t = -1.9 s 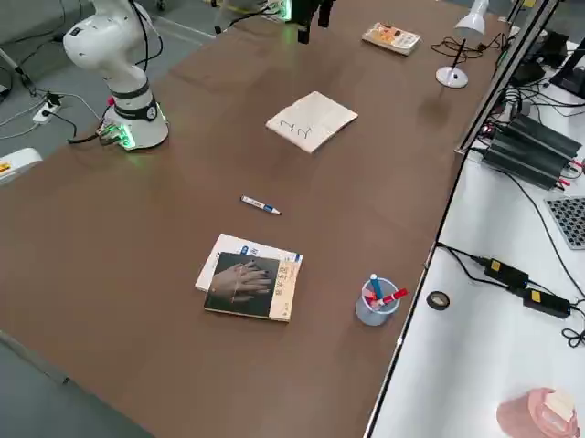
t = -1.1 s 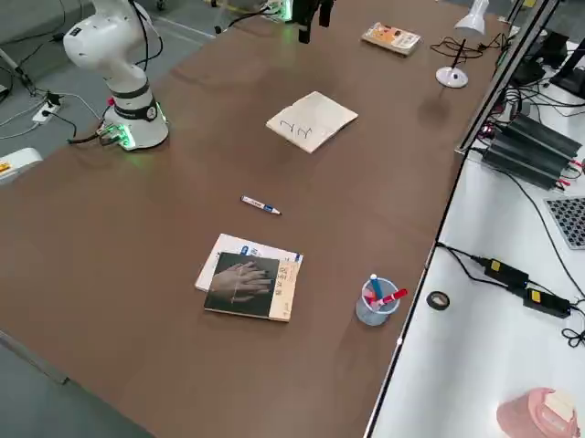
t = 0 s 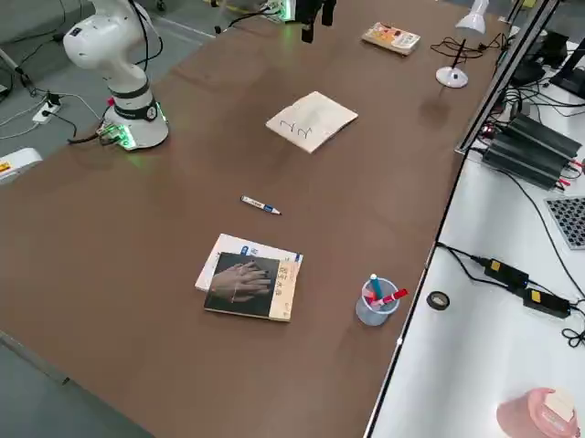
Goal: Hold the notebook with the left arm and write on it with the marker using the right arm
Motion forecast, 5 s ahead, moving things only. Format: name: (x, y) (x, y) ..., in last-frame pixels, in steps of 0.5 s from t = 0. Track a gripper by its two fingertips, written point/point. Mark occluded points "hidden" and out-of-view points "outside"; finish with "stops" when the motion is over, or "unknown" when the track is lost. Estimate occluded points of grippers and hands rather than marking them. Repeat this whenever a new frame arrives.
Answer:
right gripper: outside outside (323, 46)/(338, 39) (321, 69)/(337, 62) (324, 77)/(341, 69) (328, 84)/(344, 75) (332, 91)/(347, 82) (334, 101)/(347, 93) (335, 104)/(349, 95) (336, 106)/(350, 97) (337, 108)/(351, 99)

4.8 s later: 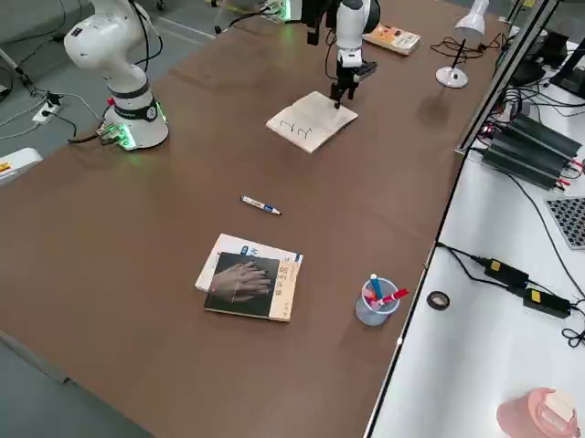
left gripper: (313, 44)/(332, 28) (313, 45)/(332, 30) (314, 46)/(333, 31) (313, 56)/(329, 39) (311, 67)/(325, 49) (309, 121)/(316, 109) (299, 155)/(304, 143) (287, 181)/(291, 168) (276, 207)/(279, 193) (270, 212)/(273, 197) (264, 217)/(267, 201)

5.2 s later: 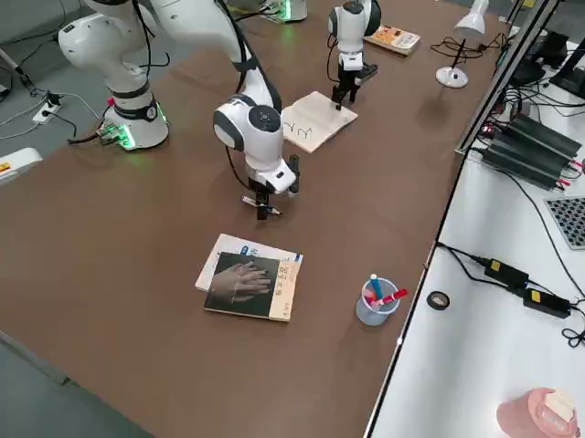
left gripper: (261, 219)/(265, 203) (259, 219)/(264, 202) (257, 218)/(262, 202) (255, 218)/(261, 202) (255, 219)/(261, 202) (254, 221)/(261, 203) (255, 218)/(260, 204) (256, 216)/(259, 206) (257, 214)/(259, 207) (267, 192)/(268, 186) (276, 171)/(278, 165)

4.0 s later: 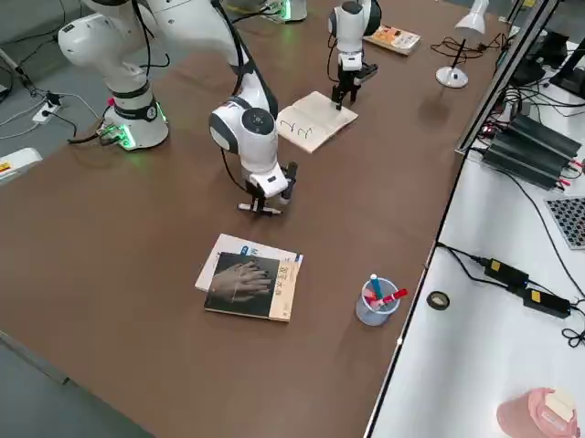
white and blue marker: (260, 210) hidden hidden hidden (311, 109) (310, 107) (308, 103) (303, 102) (299, 102) (295, 102) (293, 102)
left gripper: (257, 214)/(259, 207) (267, 192)/(268, 186) (276, 171)/(278, 165) (288, 147)/(289, 143) (306, 118)/(306, 113) (313, 104)/(312, 100) (312, 102)/(310, 98) (308, 101)/(306, 98) (304, 100)/(303, 97) (300, 99)/(299, 96) (298, 99)/(297, 95)

